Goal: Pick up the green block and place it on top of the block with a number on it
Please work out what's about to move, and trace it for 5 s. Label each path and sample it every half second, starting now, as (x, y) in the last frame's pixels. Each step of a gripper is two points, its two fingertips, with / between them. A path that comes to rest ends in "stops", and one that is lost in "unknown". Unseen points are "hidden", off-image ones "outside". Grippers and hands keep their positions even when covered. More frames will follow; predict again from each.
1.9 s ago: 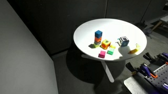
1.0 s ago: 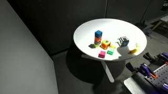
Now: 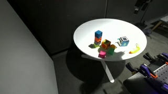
gripper: (143, 11)/(136, 14) (139, 11)/(132, 15) (139, 11)/(132, 15) (134, 13)/(128, 17) (127, 18)/(121, 22) (123, 24)/(117, 28) (119, 27)/(113, 31) (118, 28)/(113, 32) (118, 28)/(113, 32) (116, 33)/(111, 37) (115, 36)/(110, 41)

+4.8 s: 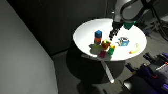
green block: (111, 51) (111, 51) (111, 51) (111, 51) (111, 51) (111, 51) (111, 51) (111, 52) (111, 52) (111, 50) (112, 48)
gripper: (116, 35)/(111, 40) (114, 39)/(110, 44) (113, 43)/(109, 48) (113, 45)/(110, 50) (113, 45)/(110, 51) (112, 46)/(110, 52) (112, 47)/(109, 52) (113, 47)/(110, 53) (112, 50)/(111, 53) (112, 48)/(110, 51) (113, 45)/(112, 48)

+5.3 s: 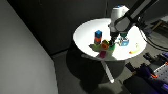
green block: (112, 46) (111, 43) (111, 41) (110, 40) (109, 39) (108, 40) stops
gripper: (113, 44)/(112, 47) (113, 41)/(111, 43) (113, 38)/(110, 40) (112, 37)/(109, 39) (111, 36)/(108, 38) (110, 37)/(107, 39) (109, 38)/(107, 40) (110, 37)/(106, 40) (110, 36)/(105, 40) (109, 35)/(104, 39) (110, 34)/(105, 38)

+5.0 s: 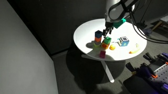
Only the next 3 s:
gripper: (110, 34)/(105, 38) (112, 33)/(107, 38) (115, 33)/(109, 38) (117, 33)/(112, 38) (121, 31)/(115, 36) (128, 29)/(121, 33) (133, 27)/(125, 32)

